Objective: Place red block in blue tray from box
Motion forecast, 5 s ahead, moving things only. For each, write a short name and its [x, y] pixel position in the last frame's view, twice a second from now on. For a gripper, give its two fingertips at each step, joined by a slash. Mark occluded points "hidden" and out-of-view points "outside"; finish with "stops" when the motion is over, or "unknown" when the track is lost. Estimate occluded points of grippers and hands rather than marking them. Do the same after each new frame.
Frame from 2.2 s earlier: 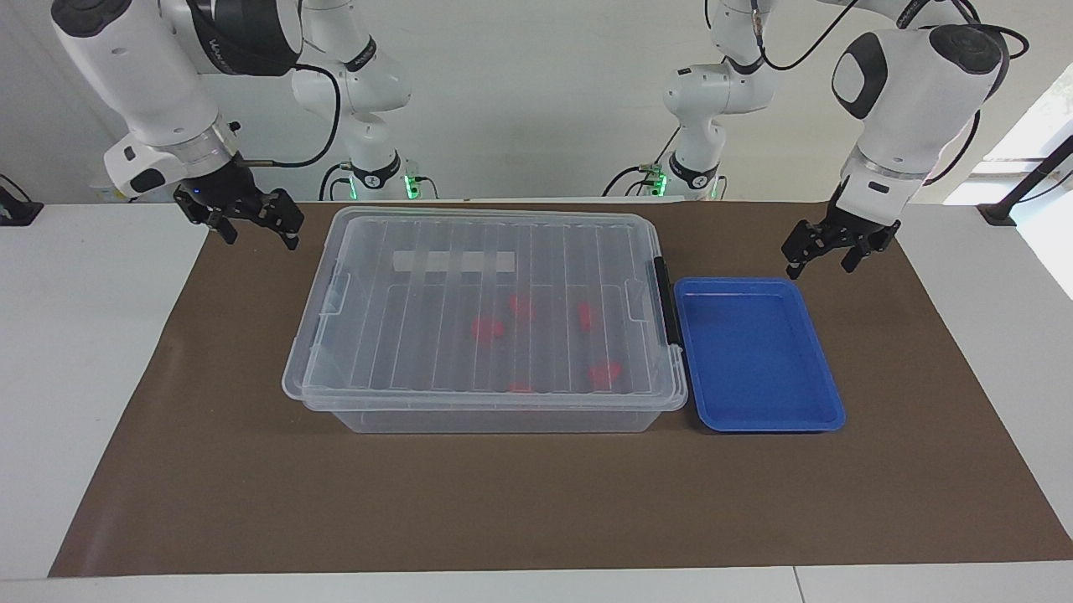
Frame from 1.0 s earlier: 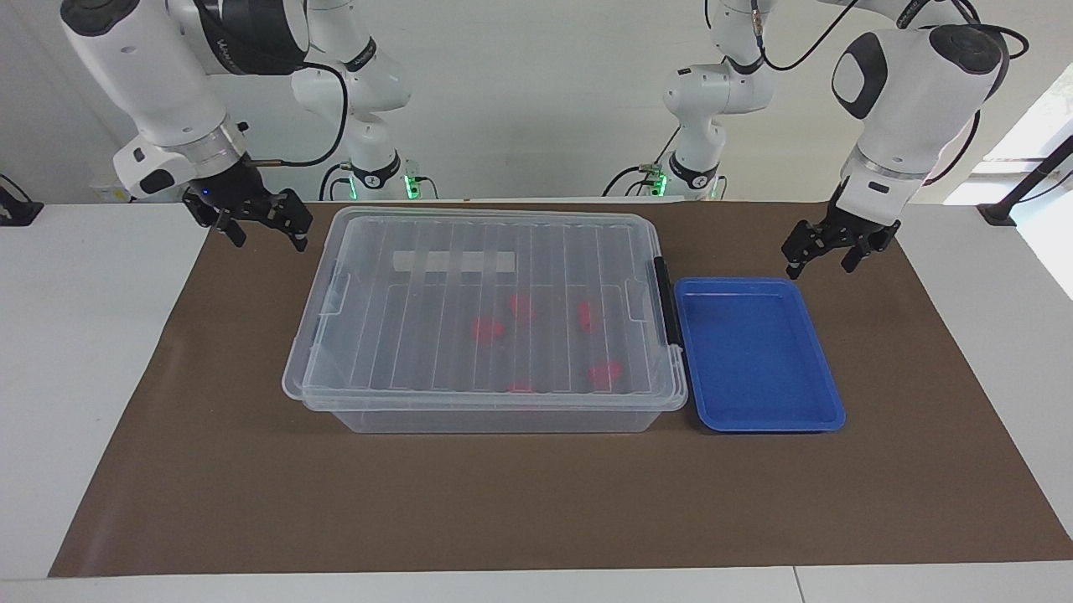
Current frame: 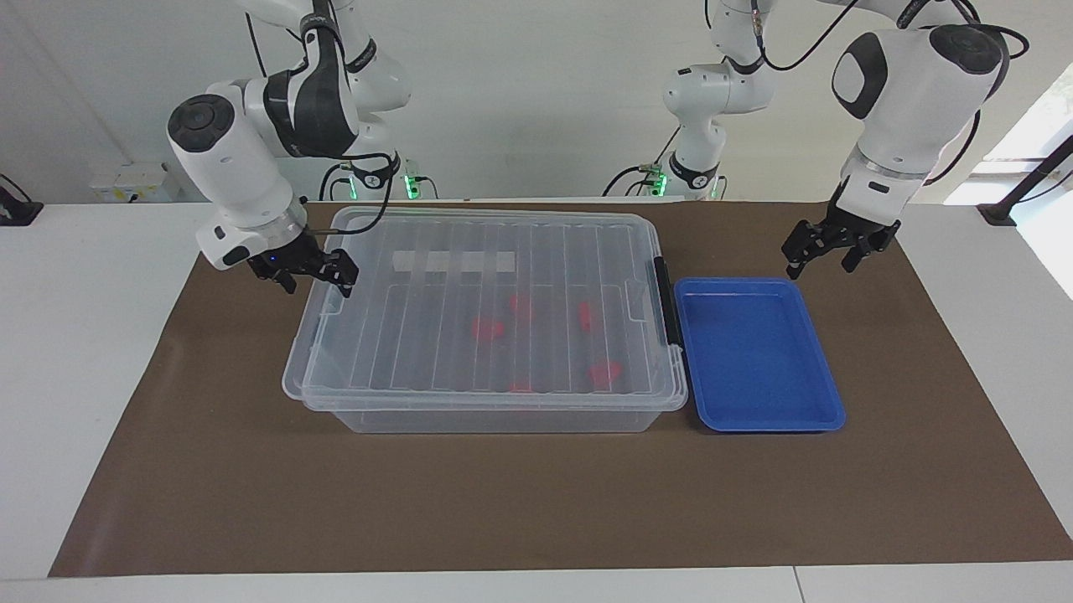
clear plastic box lid: [486, 305] [485, 305] [484, 305] [475, 305] [452, 305] [426, 304] [408, 303] [397, 303] [389, 303] [379, 303] [371, 303]
robot's left gripper: [798, 275]/[849, 267] [798, 275]/[849, 267] [798, 275]/[849, 267] [798, 275]/[849, 267] [798, 275]/[849, 267] [798, 275]/[849, 267] [798, 275]/[849, 267] [787, 275]/[839, 268] [722, 271]/[774, 265] [631, 273]/[679, 266] [585, 289]/[629, 279]
robot's right gripper: [294, 289]/[345, 292] [297, 290]/[348, 293] [284, 291]/[335, 292] [261, 293]/[313, 292] [234, 294]/[286, 291] [212, 292]/[265, 288] [194, 290]/[247, 285] [184, 289]/[238, 282] [176, 287]/[230, 280] [167, 286]/[221, 278] [158, 283]/[212, 276]

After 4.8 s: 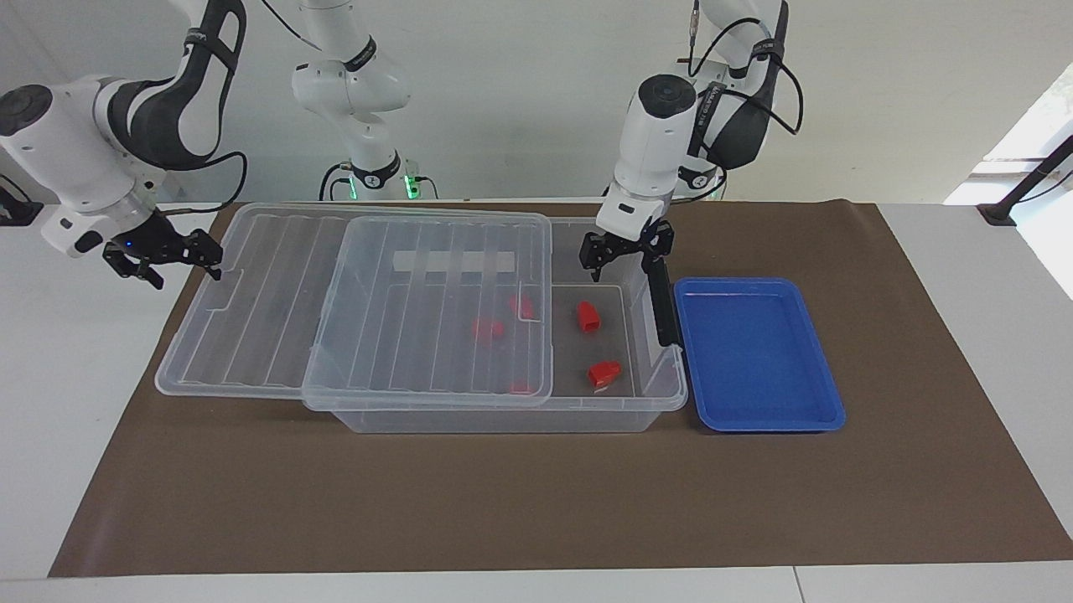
red block: [587, 317] [587, 317] [587, 317] [587, 317] [593, 313] [605, 295] [647, 269] [734, 279] [775, 306] [754, 332] [753, 342]
robot's left gripper: [598, 282]/[644, 272] [581, 305]/[622, 295] [573, 314]/[612, 304] [563, 318]/[597, 309] [581, 309]/[594, 305] [593, 289]/[606, 285] [634, 258]/[648, 254] [723, 271]/[739, 269] [756, 307]/[771, 307] [738, 335]/[753, 334] [742, 338]/[774, 336]
robot's right gripper: [161, 284]/[215, 276] [157, 283]/[211, 276] [156, 277]/[214, 269] [187, 260]/[246, 254] [209, 249]/[267, 247] [216, 242]/[275, 242] [216, 242]/[274, 242] [215, 242]/[274, 242] [232, 240]/[291, 241] stops

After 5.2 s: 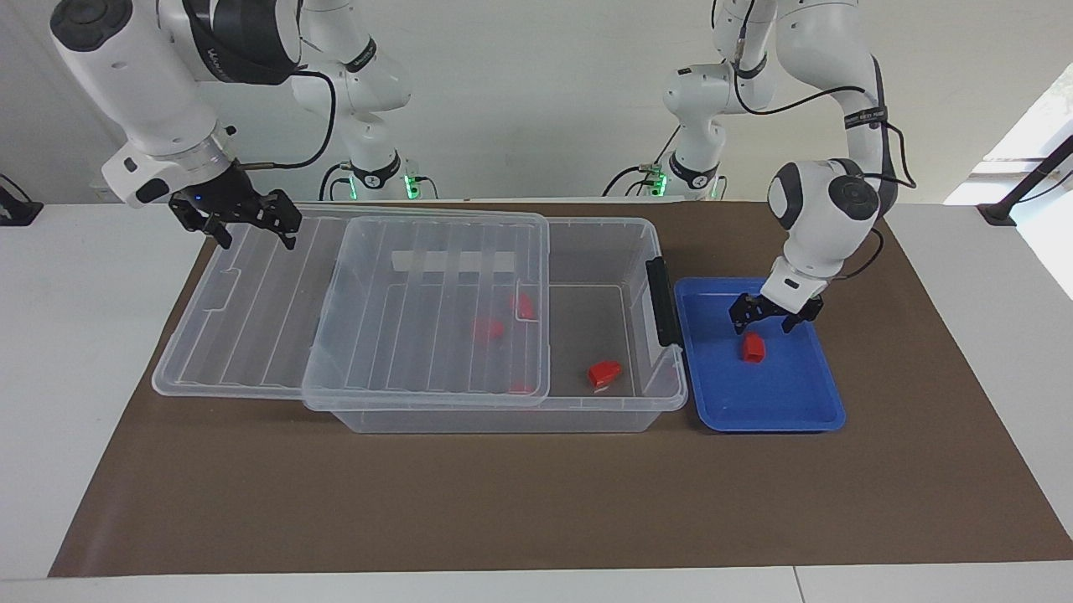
clear plastic box lid: [369, 303] [369, 303] [369, 303] [370, 303] [384, 304] [403, 305] [425, 305] [450, 305] [475, 305] [482, 305] [488, 305]
robot's left gripper: [743, 332]/[787, 329] [778, 292]/[828, 289] [795, 245]/[848, 239] stops
robot's right gripper: [229, 242]/[289, 243] [192, 262]/[239, 261] [172, 283]/[173, 283] [186, 297]/[187, 297] [202, 301]/[202, 301] [224, 305]/[224, 305] [251, 307]/[251, 307] [282, 310]/[282, 310] [295, 312]/[295, 312] [306, 312]/[306, 312] [304, 310]/[305, 310]

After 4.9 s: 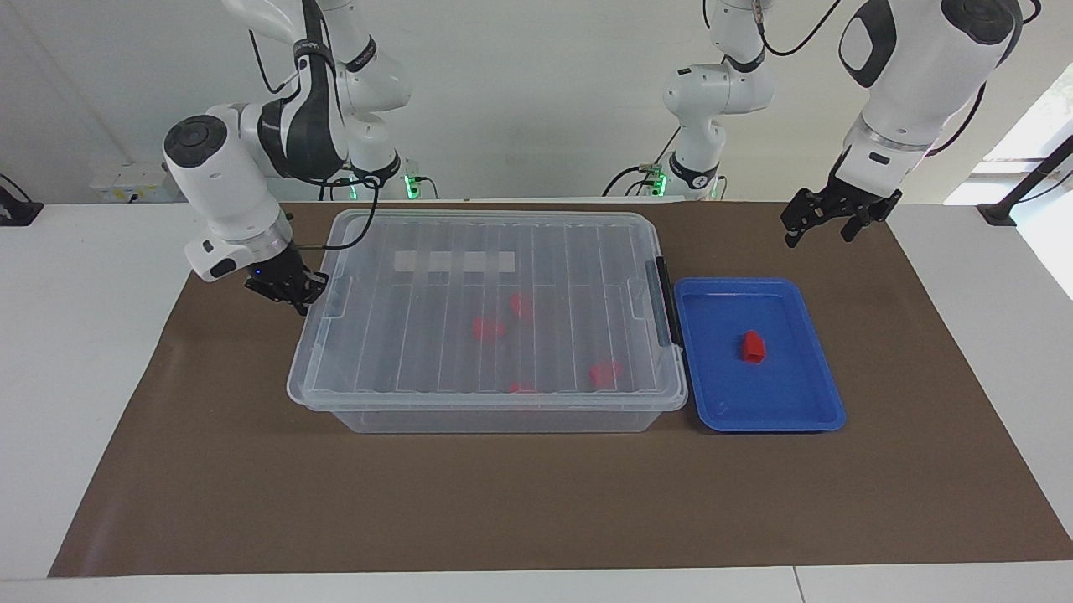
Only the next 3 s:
robot's right gripper: [305, 311]/[306, 311] [268, 275]/[275, 276] [236, 245]/[287, 248] [240, 241]/[299, 243] [232, 235]/[291, 238] stops

